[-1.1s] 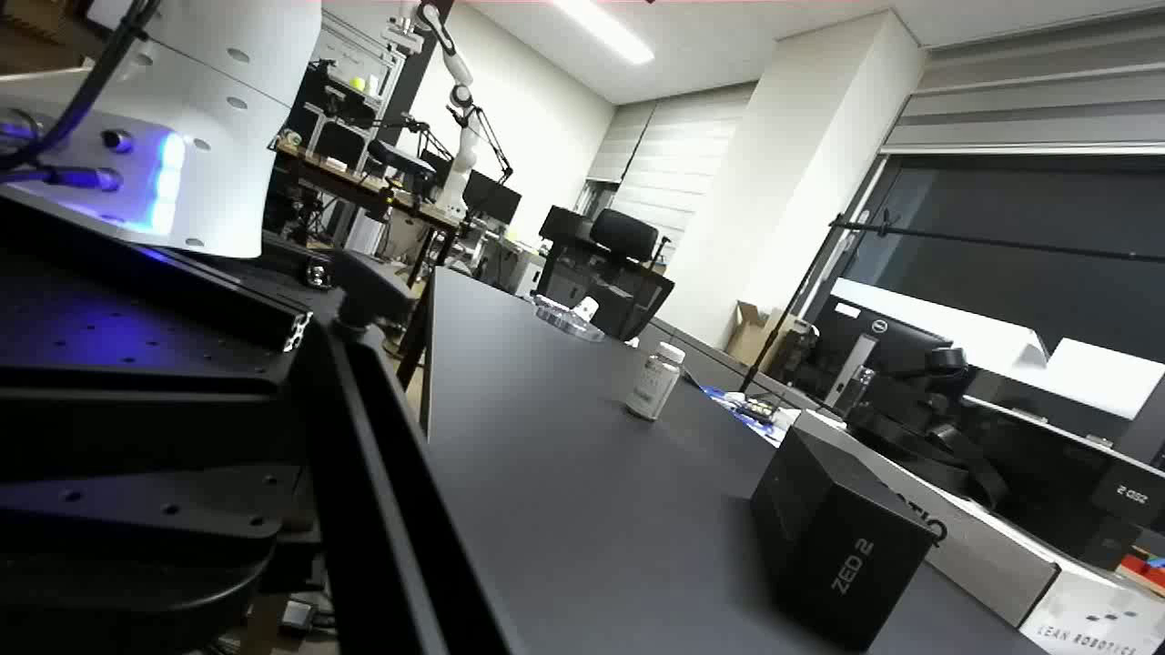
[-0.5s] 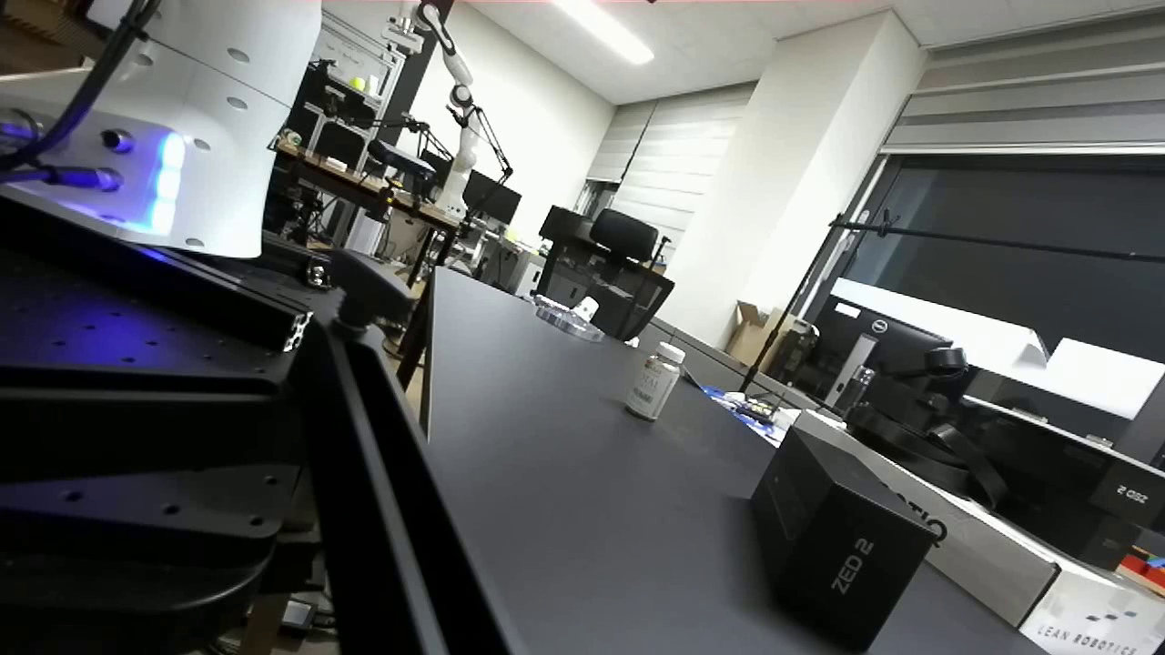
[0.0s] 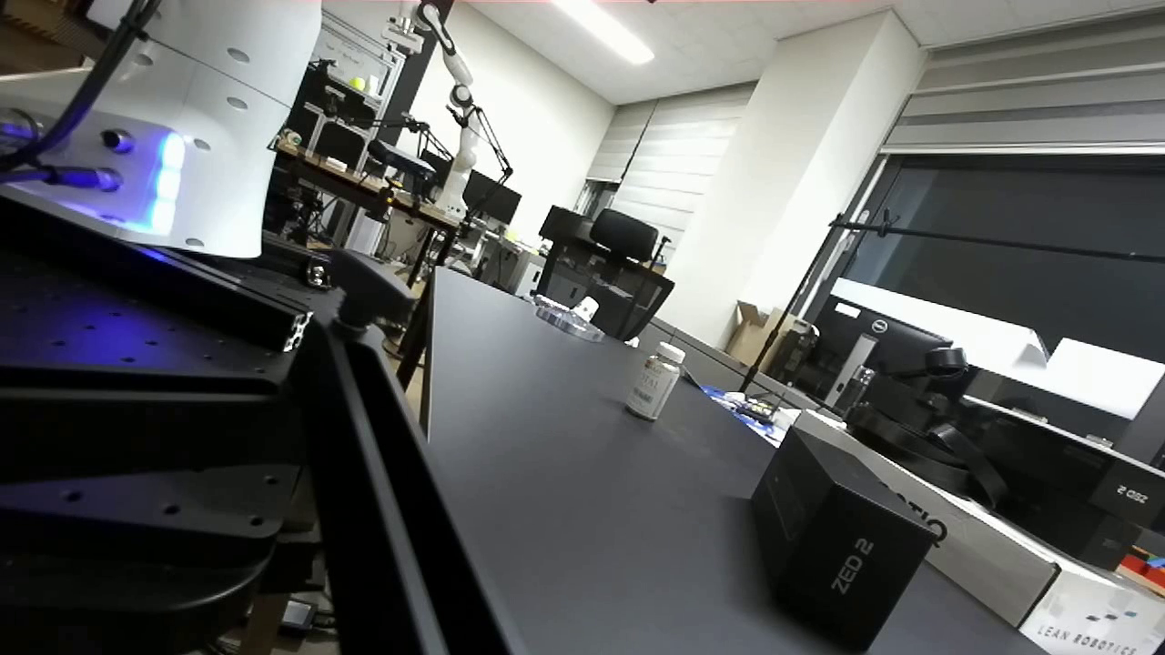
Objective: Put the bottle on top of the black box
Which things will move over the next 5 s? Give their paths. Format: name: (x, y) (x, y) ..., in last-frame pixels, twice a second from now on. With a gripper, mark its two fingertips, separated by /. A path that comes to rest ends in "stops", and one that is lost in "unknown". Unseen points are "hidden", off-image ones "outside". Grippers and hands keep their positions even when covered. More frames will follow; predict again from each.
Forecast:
small white bottle: (655, 380) (655, 380) (655, 380) (655, 380) (655, 380) (655, 380) (655, 380) (655, 380) (655, 380) (675, 372) (735, 337)
gripper: outside outside/(664, 14) (778, 67)/(721, 88) (802, 166)/(752, 169) (767, 255)/(723, 247) (730, 313)/(690, 298) (700, 340)/(663, 322) (685, 358)/(648, 338) (679, 375)/(642, 354) (675, 375)/(654, 362) (750, 322)/(724, 314)

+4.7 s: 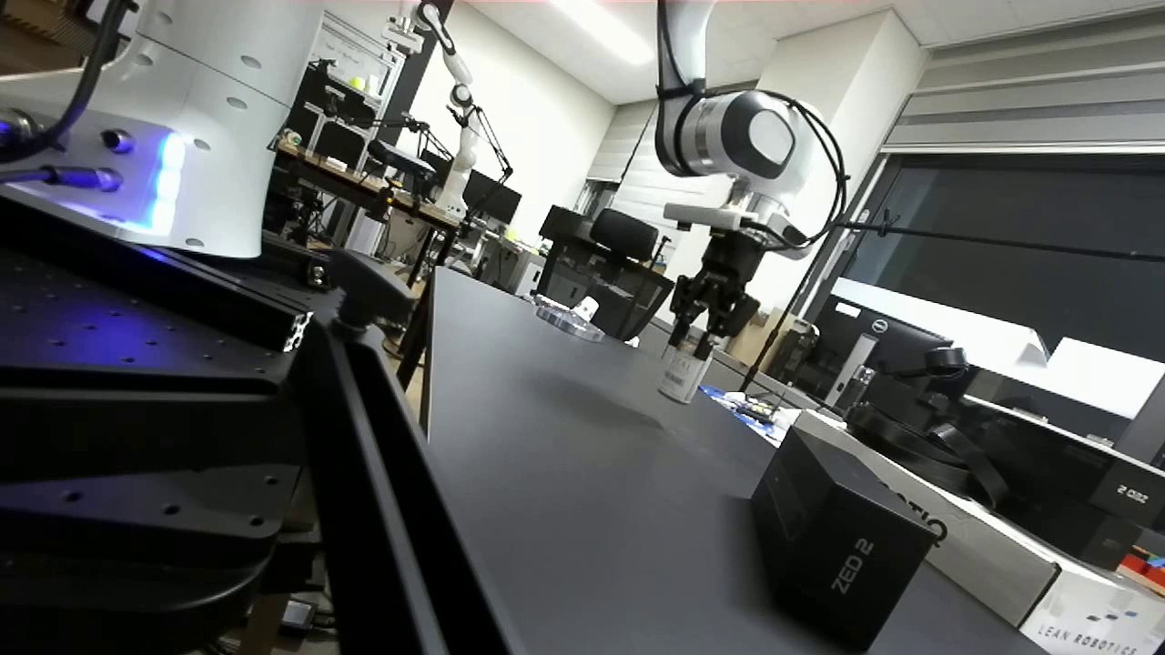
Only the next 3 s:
small white bottle: (686, 368) (777, 316) (850, 332) (864, 374) (858, 383) (851, 393) (846, 400)
gripper: (700, 359)/(677, 348) (797, 296)/(767, 291) (875, 308)/(837, 304) (884, 355)/(844, 348) (880, 378)/(839, 369) (922, 345)/(849, 335) (953, 254)/(874, 258)

